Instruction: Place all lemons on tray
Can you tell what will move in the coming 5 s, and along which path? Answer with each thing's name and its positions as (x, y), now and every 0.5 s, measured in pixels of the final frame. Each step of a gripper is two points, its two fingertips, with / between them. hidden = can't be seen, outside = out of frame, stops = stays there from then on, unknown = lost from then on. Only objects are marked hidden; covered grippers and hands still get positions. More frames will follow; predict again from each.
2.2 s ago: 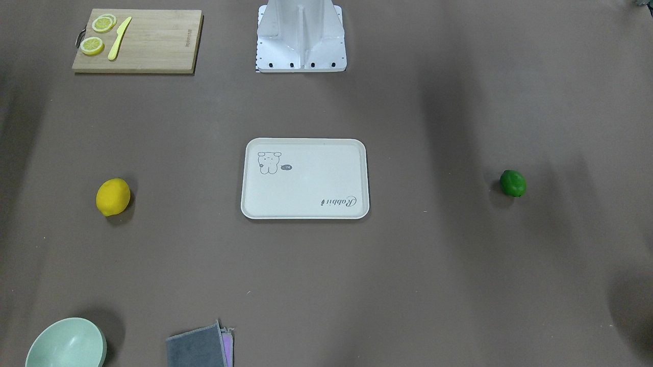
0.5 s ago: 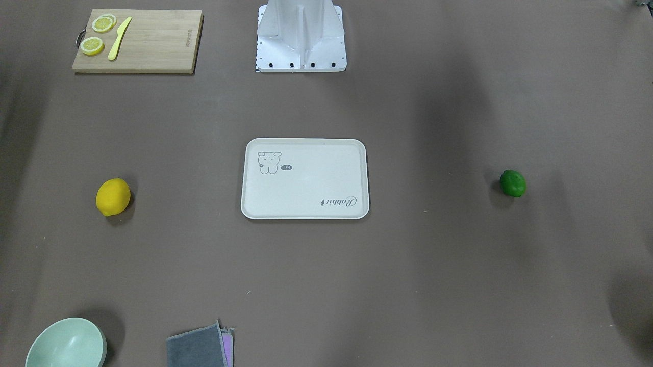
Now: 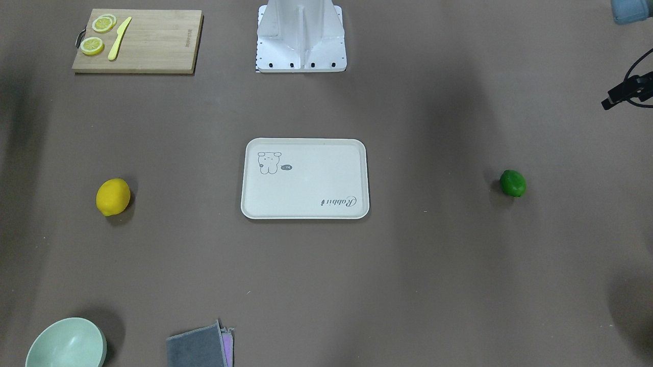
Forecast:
yellow lemon: (113, 197) (113, 197) (113, 197) (113, 197) (113, 197) (113, 197) (112, 197) (111, 197) (125, 192) (147, 185) (170, 179)
green lime: (512, 183) (512, 183) (512, 183) (512, 183) (512, 183) (512, 183) (515, 179) (519, 172) (538, 153) (565, 129) (591, 105)
robot's left gripper: (642, 98)/(608, 106) (594, 118)/(560, 124) (556, 140)/(522, 146) (542, 160)/(508, 164) (537, 166)/(504, 170) (533, 172)/(502, 175) (527, 175)/(503, 177) (522, 168)/(505, 170) (556, 150)/(539, 150) (598, 120)/(581, 121) (599, 96)/(580, 98)
robot's right gripper: outside outside (2, 180)/outside (71, 183)/(29, 185) (105, 188)/(66, 192) (120, 194)/(83, 199) (127, 197)/(91, 202) (130, 200)/(97, 204) (130, 201)/(105, 206) (145, 194)/(120, 199) (193, 185)/(168, 191)

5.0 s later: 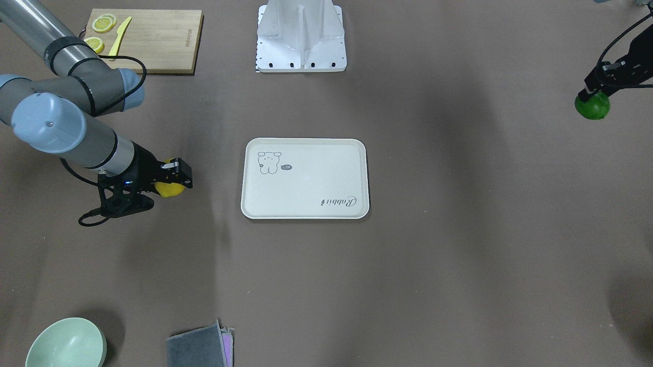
yellow lemon: (170, 178) (229, 165) (242, 163) (251, 163) (258, 163) (259, 169) (260, 173) (261, 171) stops
green lime: (592, 104) (538, 128) (494, 138) (452, 146) (413, 153) (393, 157) (373, 162) (354, 169) (336, 176) (329, 178) (329, 178)
robot's left gripper: (598, 96)/(580, 98) (548, 116)/(530, 120) (491, 138)/(472, 142) (449, 139)/(431, 145) (418, 143)/(400, 149) (394, 145)/(377, 152) (378, 148)/(362, 156) (351, 151)/(336, 160) (338, 161)/(322, 170) (374, 147)/(344, 162) (458, 138)/(425, 146)
robot's right gripper: (194, 185)/(169, 190) (244, 176)/(219, 177) (271, 167)/(246, 170) (275, 167)/(251, 171) (274, 168)/(250, 171) (272, 169)/(248, 172) (275, 169)/(241, 173) (268, 175)/(233, 178) (231, 180)/(195, 180) (186, 170)/(146, 168) (115, 159)/(71, 162)

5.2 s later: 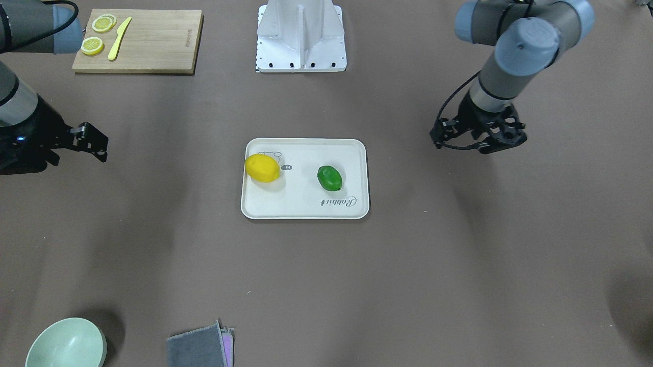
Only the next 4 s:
robot's left gripper: (489, 136)/(454, 143) (555, 126)/(520, 130) (604, 106)/(571, 107) (644, 96)/(610, 94) outside/(625, 83) outside outside stops
robot's right gripper: (93, 157)/(48, 161) (45, 138)/(1, 143) outside outside outside outside outside stops

